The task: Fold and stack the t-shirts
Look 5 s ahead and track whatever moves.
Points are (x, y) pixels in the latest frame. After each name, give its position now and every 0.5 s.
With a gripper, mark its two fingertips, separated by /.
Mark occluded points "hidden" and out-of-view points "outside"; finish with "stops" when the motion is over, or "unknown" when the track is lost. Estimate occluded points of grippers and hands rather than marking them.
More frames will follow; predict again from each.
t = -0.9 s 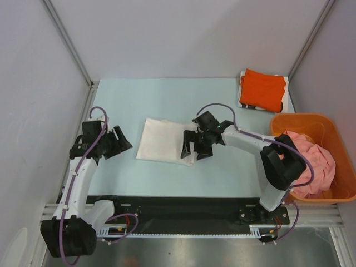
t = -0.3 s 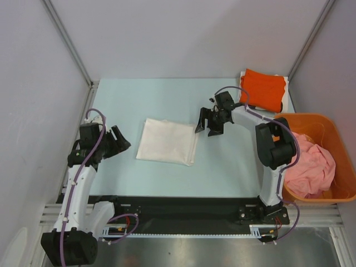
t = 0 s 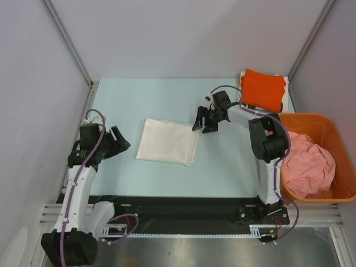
folded white t-shirt: (167, 142) (167, 142) (181, 133) (214, 114) (240, 96) (244, 89) (249, 84) (254, 84) (256, 84) (258, 86) (258, 87)
robot's right gripper: (193, 130)/(203, 132) (193, 133)/(193, 133) (206, 114)/(206, 114) (237, 95)/(237, 95) (251, 77)/(251, 77) (255, 69)/(255, 69) (262, 63)/(262, 63) (272, 62)/(272, 62) (279, 64)/(279, 64) (278, 73)/(295, 76) (283, 43)/(303, 51)

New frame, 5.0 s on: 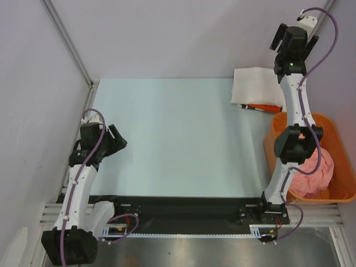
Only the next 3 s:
robot's left gripper: (114, 148)/(126, 142) (113, 147)/(126, 141) (116, 147)/(128, 142) (120, 148)/(133, 143) stops
robot's right gripper: (281, 41)/(301, 49) (230, 104)/(250, 111) (230, 96)/(248, 106) (244, 91)/(257, 105) (242, 95)/(253, 110) (250, 99)/(261, 116) (251, 100)/(263, 117)

